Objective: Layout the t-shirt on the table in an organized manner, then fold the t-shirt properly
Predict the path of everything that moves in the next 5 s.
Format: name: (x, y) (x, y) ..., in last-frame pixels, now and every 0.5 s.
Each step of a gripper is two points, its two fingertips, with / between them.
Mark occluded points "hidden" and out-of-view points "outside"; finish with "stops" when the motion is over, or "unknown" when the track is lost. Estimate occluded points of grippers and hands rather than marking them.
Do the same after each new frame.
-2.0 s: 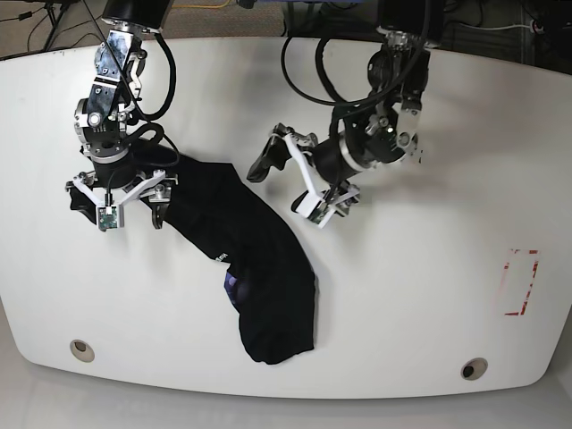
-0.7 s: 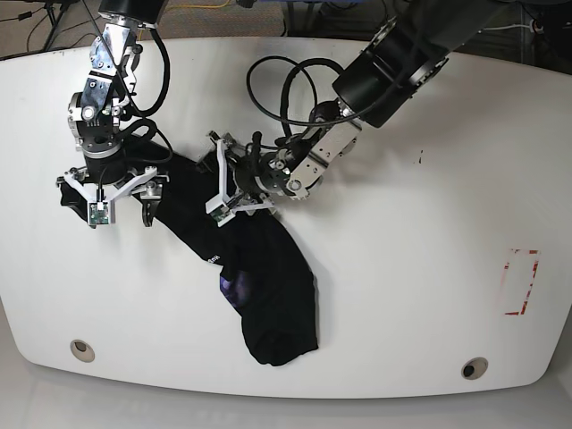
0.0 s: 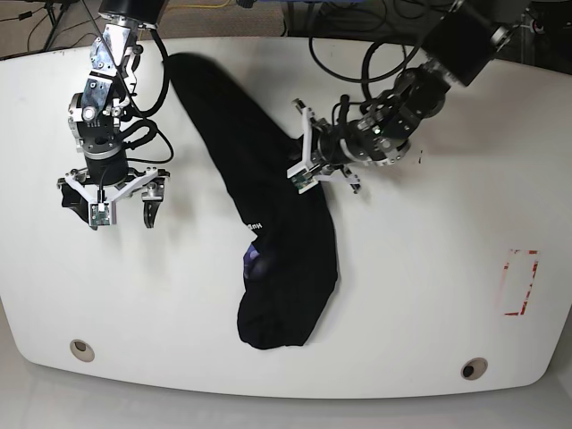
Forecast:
black t-shirt: (268, 213) (310, 195) (318, 190) (318, 190) (318, 190) (318, 190) (321, 191) (340, 189) (364, 176) (372, 172) (370, 171)
robot's left gripper: (292, 161)/(291, 160) (374, 141)/(373, 140) (443, 151)/(442, 151) (461, 148)/(460, 147) (412, 174)/(387, 153) (382, 173)/(349, 147) (372, 167)/(343, 143) (390, 156)/(386, 153) (420, 138)/(417, 134) (425, 132)/(422, 128) (425, 131)/(422, 127)
robot's right gripper: (145, 228)/(97, 228) (180, 231)/(131, 235) (222, 268)/(176, 272) (239, 292)/(196, 293) (238, 292)/(195, 293) (235, 273)/(193, 275) (230, 271)/(188, 273) (228, 287)/(185, 289) (256, 305)/(215, 306) (290, 295)/(250, 301) (301, 279)/(262, 283)

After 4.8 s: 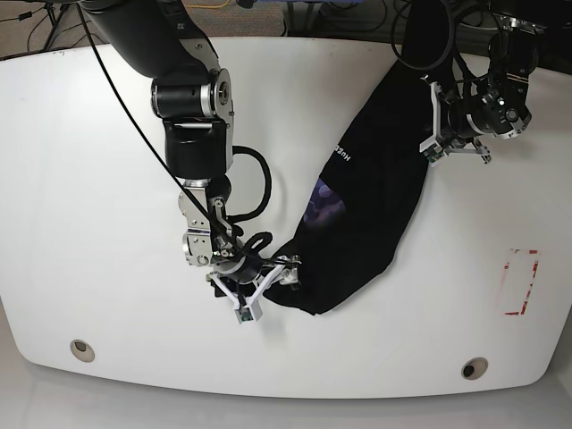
black t-shirt: (372, 172) (368, 170) (364, 168) (355, 203) (341, 273) (302, 334) (247, 350) (224, 335) (210, 314) (208, 299) (205, 273)
robot's left gripper: (425, 131)/(422, 127) (425, 131)/(422, 127) (427, 133)/(424, 129) (458, 186)/(455, 182) (472, 277)/(468, 274) (559, 386)/(554, 384) outside/(570, 399) (519, 298)/(515, 296) (447, 252)/(441, 249) (413, 278)/(380, 265) (405, 286)/(373, 275)
robot's right gripper: (298, 288)/(258, 293) (299, 276)/(265, 279) (267, 273)/(265, 273) (203, 316)/(200, 317) (168, 375)/(165, 376) outside outside (113, 329)/(110, 330) (133, 253)/(130, 254) (167, 172)/(165, 173) (182, 134)/(180, 135)

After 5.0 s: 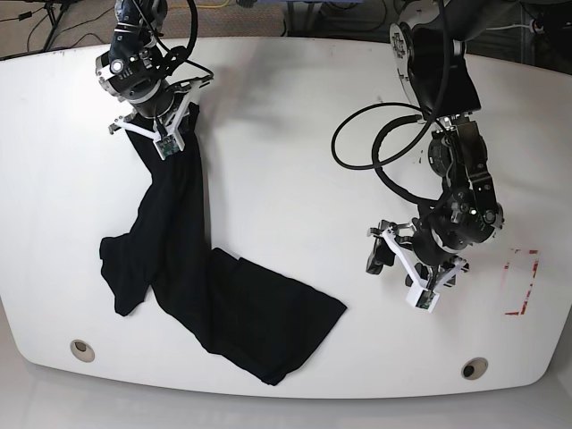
robot's left gripper: (405, 286)/(373, 275) (372, 292)/(340, 286) (319, 282)/(282, 267) (284, 290)/(254, 262) (289, 298)/(255, 273) (315, 294)/(273, 275) (302, 283)/(284, 274) (282, 268)/(276, 265) (341, 270)/(311, 259) (392, 264)/(360, 254) (418, 238)/(386, 229)
robot's right gripper: (182, 134)/(180, 135) (191, 129)/(172, 137) (192, 130)/(173, 139) (193, 135)/(174, 143) (193, 134)/(174, 142) (193, 134)/(174, 142) (193, 134)/(174, 142) (193, 142)/(173, 151) (183, 142)/(131, 157) (170, 206)/(115, 219) (234, 282)/(185, 300)

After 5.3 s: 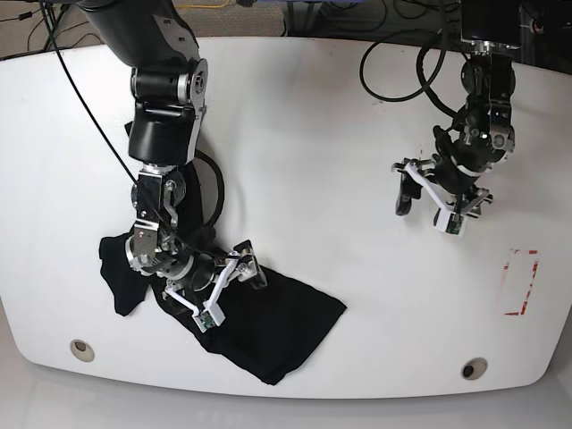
black t-shirt: (204, 266) (204, 266) (204, 266) (231, 256) (264, 223) (284, 189) (284, 189) (284, 189) (288, 189) (288, 189) (291, 195)
robot's left gripper: (432, 229)/(401, 219) (457, 213)/(425, 205) (459, 208)/(427, 199) (459, 209)/(428, 200) (460, 209)/(428, 201) (458, 214)/(425, 206) (489, 197)/(452, 197) (471, 180)/(434, 174) (459, 175)/(423, 168) (422, 179)/(417, 178) (467, 210)/(461, 209)
robot's right gripper: (259, 289)/(214, 307) (267, 276)/(228, 286) (272, 265)/(234, 277) (304, 229)/(281, 244) (319, 198)/(315, 203) (337, 151)/(328, 164) (341, 152)/(312, 192) (311, 187)/(274, 225) (245, 208)/(197, 237) (183, 177)/(134, 189) (167, 142)/(122, 147)

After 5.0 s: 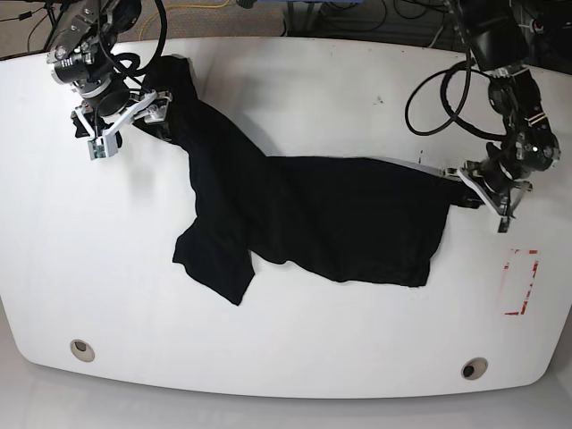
robot's left gripper: (467, 210)/(461, 209) (499, 211)/(493, 211) (502, 208)/(496, 207) (478, 204)/(457, 200) (470, 204)/(449, 199) stops
robot's right gripper: (167, 142)/(122, 147) (168, 121)/(123, 127) (184, 107)/(142, 112) (174, 120)/(132, 125) (165, 126)/(126, 128) (172, 127)/(137, 129) (175, 139)/(142, 138) (170, 135)/(149, 136) (169, 137)/(122, 145) (154, 143)/(118, 141) (164, 138)/(129, 135)

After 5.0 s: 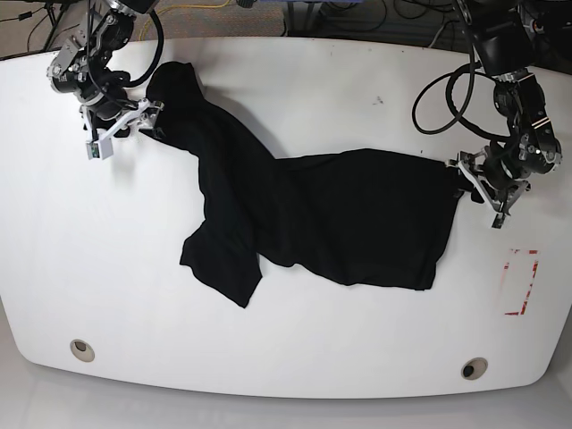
robot's left gripper: (471, 204)/(451, 199) (471, 204)/(451, 199) (471, 204)/(451, 199) (472, 204)/(451, 199) (473, 204)/(452, 199) (472, 198)/(446, 192) (461, 196)/(436, 190) (430, 188)/(426, 187) (449, 186)/(446, 185) (474, 212)/(470, 210) (533, 245)/(529, 244)
robot's right gripper: (164, 138)/(129, 135) (167, 140)/(134, 137) (181, 140)/(155, 140) (171, 137)/(164, 136) (169, 131)/(167, 131) (168, 134)/(166, 134) (168, 134)/(166, 134) (168, 134)/(166, 134) (163, 131)/(161, 131) (147, 147)/(144, 147) (119, 197)/(117, 198)

